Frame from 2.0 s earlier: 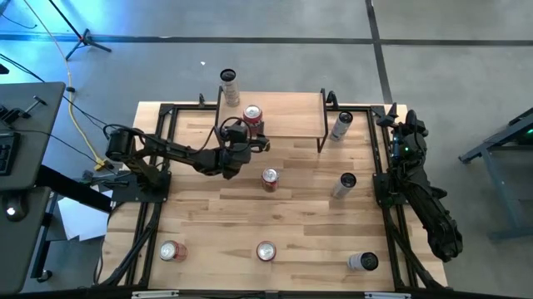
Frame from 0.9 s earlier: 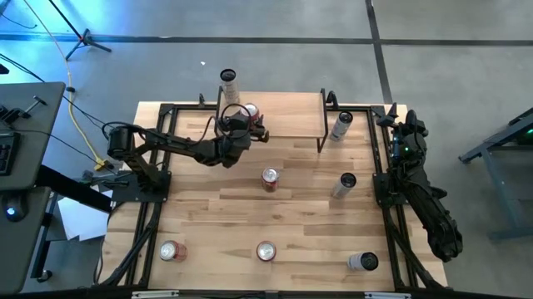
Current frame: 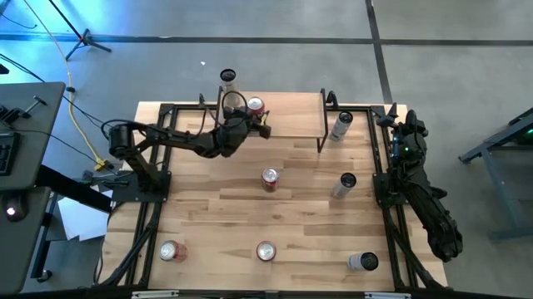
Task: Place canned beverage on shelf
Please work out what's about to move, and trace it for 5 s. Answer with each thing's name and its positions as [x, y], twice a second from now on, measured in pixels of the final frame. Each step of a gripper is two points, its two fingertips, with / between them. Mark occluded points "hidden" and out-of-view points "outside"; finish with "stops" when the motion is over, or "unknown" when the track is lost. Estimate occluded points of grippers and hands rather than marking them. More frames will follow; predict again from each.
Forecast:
red soda can: [257, 113] [254, 105] [253, 102] stops
robot's left gripper: [252, 104]/[265, 109] [252, 97]/[264, 103] [251, 94]/[263, 100] [251, 93]/[263, 99] [250, 91]/[262, 96] [253, 91]/[265, 96] [253, 92]/[266, 98] [249, 90]/[265, 97] [247, 95]/[267, 102] [244, 103]/[266, 110] [247, 110]/[267, 116]

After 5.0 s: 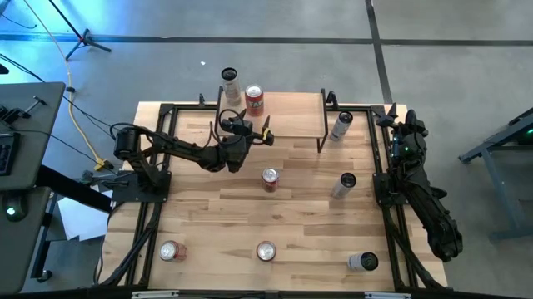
robot's left gripper: [247, 110]/[267, 116] [250, 113]/[265, 117] [253, 112]/[264, 115] [253, 108]/[263, 112] [253, 105]/[263, 109] [252, 103]/[262, 106] [251, 102]/[262, 105] [251, 101]/[262, 105] [248, 120]/[259, 123] [245, 161]/[256, 168] [243, 178]/[255, 187]

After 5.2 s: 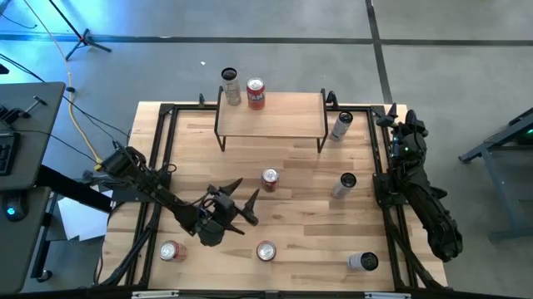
robot's left gripper: [243, 179]/[257, 189] [240, 182]/[259, 197] [256, 182]/[271, 199] [265, 169]/[280, 185] [268, 162]/[283, 177] [263, 163]/[278, 176] [257, 159]/[272, 171] [249, 163]/[267, 168] [256, 173]/[276, 171] [257, 175]/[278, 175] [260, 173]/[281, 175]

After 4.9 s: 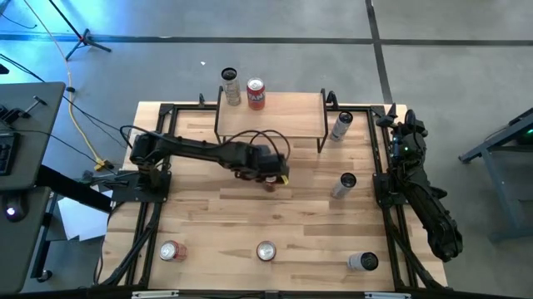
robot's left gripper: [260, 174]/[280, 176] [260, 172]/[280, 174] [261, 173]/[276, 175] [263, 173]/[274, 177] [266, 175]/[273, 184] [267, 174]/[270, 185] [270, 174]/[272, 185] [271, 171]/[272, 182] [270, 167]/[272, 178] [269, 167]/[272, 180] [264, 167]/[270, 186]

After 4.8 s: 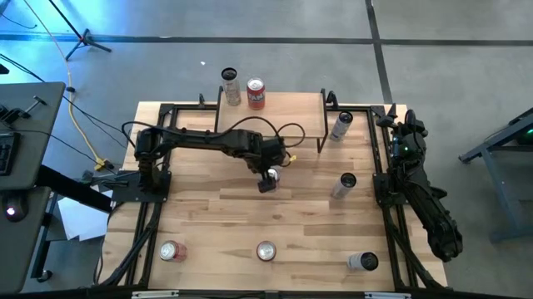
dark red soda can: [271, 179] [271, 180] [271, 180] [271, 180] [271, 180] [271, 180] [271, 180] [270, 179] [270, 178] [271, 173] [273, 161]
robot's left gripper: [266, 166]/[271, 184] [261, 166]/[271, 185] [258, 169]/[275, 186] [256, 173]/[277, 184] [259, 173]/[278, 184] [263, 168]/[281, 179] [266, 161]/[284, 172] [269, 163]/[280, 171] [268, 162]/[280, 170] [272, 158]/[284, 167] [273, 141]/[285, 151]

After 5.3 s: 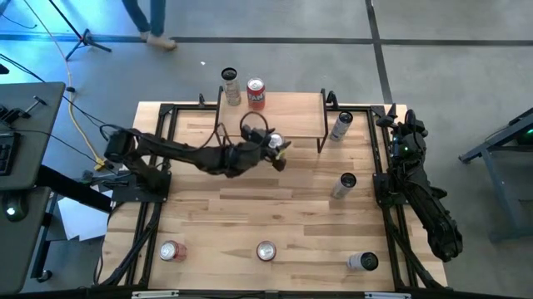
dark red soda can: [275, 147] [279, 131] [278, 118] [278, 113] [277, 114] stops
robot's left gripper: [276, 129]/[287, 139] [280, 113]/[291, 123] [279, 100]/[289, 109] [278, 94]/[288, 103] [276, 94]/[288, 105] [275, 98]/[291, 112] [268, 109]/[285, 123] [256, 133]/[274, 146] [247, 157]/[263, 175] [237, 182]/[250, 204] [238, 179]/[252, 200]

